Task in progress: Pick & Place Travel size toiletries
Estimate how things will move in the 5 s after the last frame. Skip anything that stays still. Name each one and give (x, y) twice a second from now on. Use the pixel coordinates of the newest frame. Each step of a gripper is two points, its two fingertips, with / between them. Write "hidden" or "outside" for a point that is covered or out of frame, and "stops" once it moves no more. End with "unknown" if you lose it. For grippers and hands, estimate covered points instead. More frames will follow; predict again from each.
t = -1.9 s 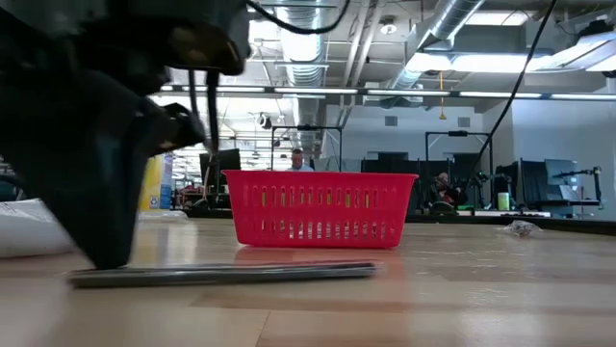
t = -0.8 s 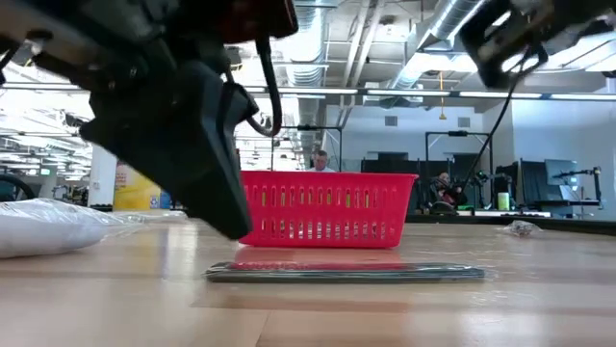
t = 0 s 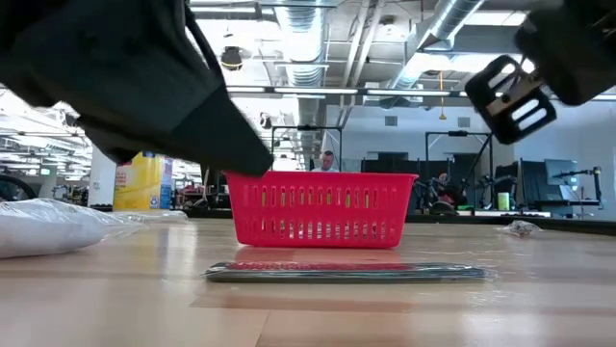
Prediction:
black comb in clear wrapper: (347, 273) (347, 273) (349, 273) (351, 271) (353, 265) (353, 264) (353, 264) (356, 262) (369, 253) (378, 255) (407, 254)
robot's left gripper: (275, 165)/(275, 165) (270, 195)/(270, 195) (258, 233)/(258, 233) (246, 287)/(246, 287) (248, 271)/(248, 271) (244, 282)/(244, 282) (242, 285)/(242, 285) (240, 287)/(240, 287) (239, 288)/(239, 288) (241, 286)/(241, 286) (231, 292)/(231, 292)
robot's right gripper: (601, 1)/(560, 32) (571, 131)/(482, 186) (548, 193)/(466, 249) (540, 202)/(463, 256) (542, 208)/(466, 260) (557, 206)/(476, 265) (521, 189)/(458, 247) (480, 239)/(447, 268) (540, 273)/(440, 314) (530, 319)/(456, 334) (499, 333)/(496, 333)

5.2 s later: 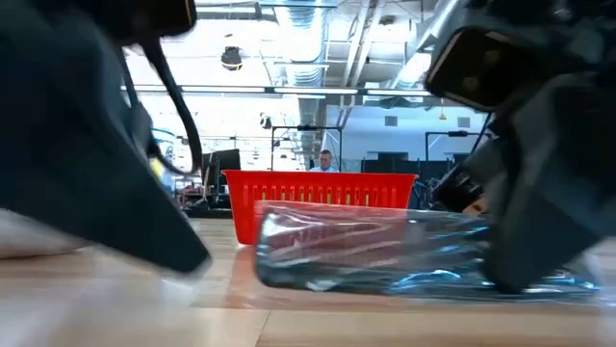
black comb in clear wrapper: (424, 253) (377, 52) (338, 86) (320, 129) (316, 177) hidden hidden hidden hidden hidden hidden
robot's left gripper: (206, 262)/(206, 262) outside (188, 35)/(188, 35) (229, 41)/(229, 41) (217, 11)/(217, 11) (217, 11)/(217, 11) (217, 11)/(217, 11) (213, 8)/(213, 8) (215, 6)/(215, 6) (228, 18)/(228, 18) (225, 14)/(225, 14)
robot's right gripper: (522, 307)/(518, 307) (457, 94)/(455, 96) (361, 57)/(361, 57) (335, 160)/(335, 160) (337, 189)/(337, 189) (347, 199)/(347, 199) (335, 185)/(335, 185) (342, 121)/(341, 125) outside/(383, 0) outside outside

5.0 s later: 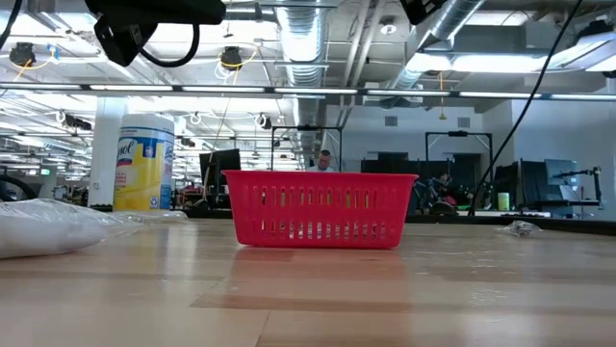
robot's left gripper: (225, 14)/(225, 14) (225, 15)/(225, 15) (223, 20)/(223, 20) (180, 90)/(180, 90) outside outside outside outside outside outside outside
robot's right gripper: outside outside outside outside outside outside outside outside/(413, 3) outside stops

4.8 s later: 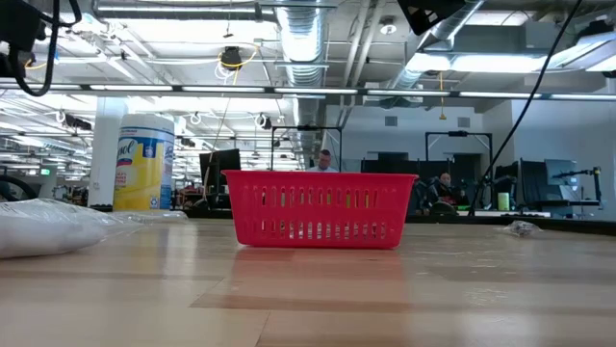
white plastic-wrapped pack: (46, 228) (46, 228) (46, 228) (46, 228) (46, 228) (46, 228) (46, 228) (46, 228) (48, 229) (56, 230) (64, 230)

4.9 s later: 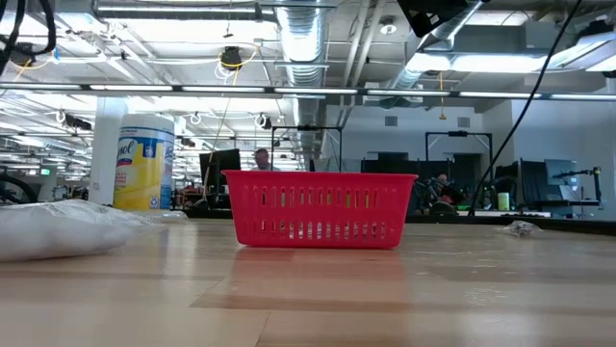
red toiletry in clear wrapper: hidden hidden hidden (148, 60) (227, 37) (280, 35) (332, 68) (332, 134) (324, 166) hidden hidden
robot's left gripper: outside outside (4, 97)/outside (170, 71)/(163, 60) (233, 58)/(229, 49) (303, 30)/(301, 22) (343, 67)/(343, 62) (317, 155)/(315, 154) (321, 179)/(319, 178) (305, 196)/(303, 197) (305, 203)/(301, 205)
robot's right gripper: outside/(413, 1) outside/(413, 1) outside/(413, 2) (443, 17)/(429, 29) (521, 14)/(499, 30) outside outside outside outside outside outside

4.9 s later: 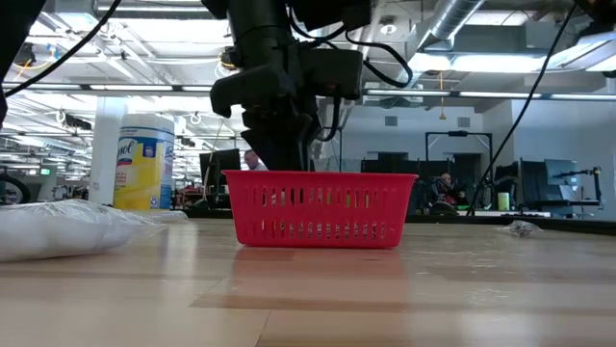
robot's left gripper: (304, 203)/(302, 205) (305, 201)/(301, 204) (315, 132)/(313, 129) (306, 51)/(306, 37) (251, 75)/(247, 60) (152, 130)/(145, 119) (144, 131)/(148, 126) (140, 163)/(148, 164) (146, 165)/(152, 168) (137, 172)/(146, 175) (141, 201)/(152, 204)
robot's right gripper: outside outside outside outside (561, 30)/(535, 42) (479, 37)/(463, 45) outside outside outside stops

